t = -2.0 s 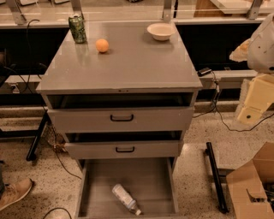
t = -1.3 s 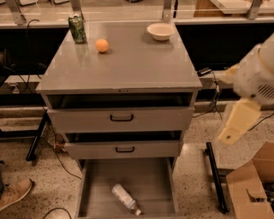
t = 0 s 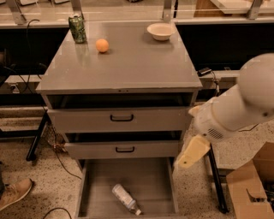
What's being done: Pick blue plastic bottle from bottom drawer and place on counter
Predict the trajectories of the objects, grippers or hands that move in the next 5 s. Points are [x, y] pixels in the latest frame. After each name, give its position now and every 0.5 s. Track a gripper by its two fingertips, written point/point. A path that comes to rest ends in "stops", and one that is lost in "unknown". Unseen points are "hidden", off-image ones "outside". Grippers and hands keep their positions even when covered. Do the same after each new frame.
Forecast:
robot gripper with yellow fingers: [180, 166]/[189, 112] [152, 184]/[163, 135] [140, 190]/[153, 144] [135, 193]/[150, 150] [137, 196]/[154, 155] [140, 201]/[159, 165] [137, 204]/[156, 172] [134, 207]/[153, 175] [133, 207]/[152, 176] [130, 206]/[149, 177] [126, 204]/[146, 177]

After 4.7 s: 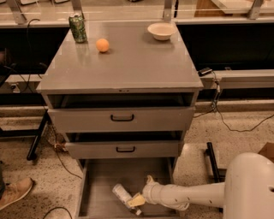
clear plastic bottle with blue label: [126, 199] [126, 199] [126, 199] [126, 199] [126, 199] [126, 199] [124, 200] [120, 198] [118, 185] [120, 175] [125, 176]
robot gripper with yellow fingers: [129, 205]/[148, 177] [124, 203]/[145, 177] [120, 205]/[140, 178] [115, 209]/[135, 181] [115, 211]/[135, 183] [117, 206]/[130, 188] [116, 205]/[125, 190] [112, 204]/[120, 189] [111, 192]/[116, 176] [113, 183]/[116, 165] [117, 184]/[120, 166]

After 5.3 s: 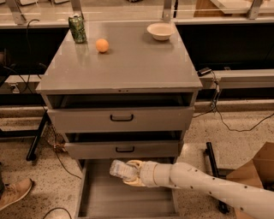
clear plastic bottle with blue label: [131, 173] [140, 162] [149, 148] [149, 143] [150, 129] [151, 108] [151, 103] [154, 85] [157, 70] [158, 58] [154, 53]
robot gripper with yellow fingers: [124, 182]/[127, 163] [133, 172]/[136, 151] [143, 160]/[145, 136] [142, 155]/[144, 131] [143, 141]/[144, 117] [145, 121]/[145, 96] [145, 115]/[145, 90] [147, 97]/[147, 72] [151, 81]/[150, 57] [151, 68]/[152, 45] [147, 61]/[150, 41]

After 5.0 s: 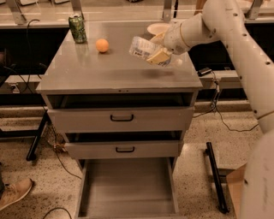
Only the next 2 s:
clear plastic bottle with blue label: [154, 53] [153, 54] [152, 58] [151, 60] [149, 59]
robot gripper with yellow fingers: [147, 61]/[150, 41] [145, 62]/[149, 43] [144, 65]/[147, 47] [145, 70]/[146, 44] [147, 74]/[150, 32]

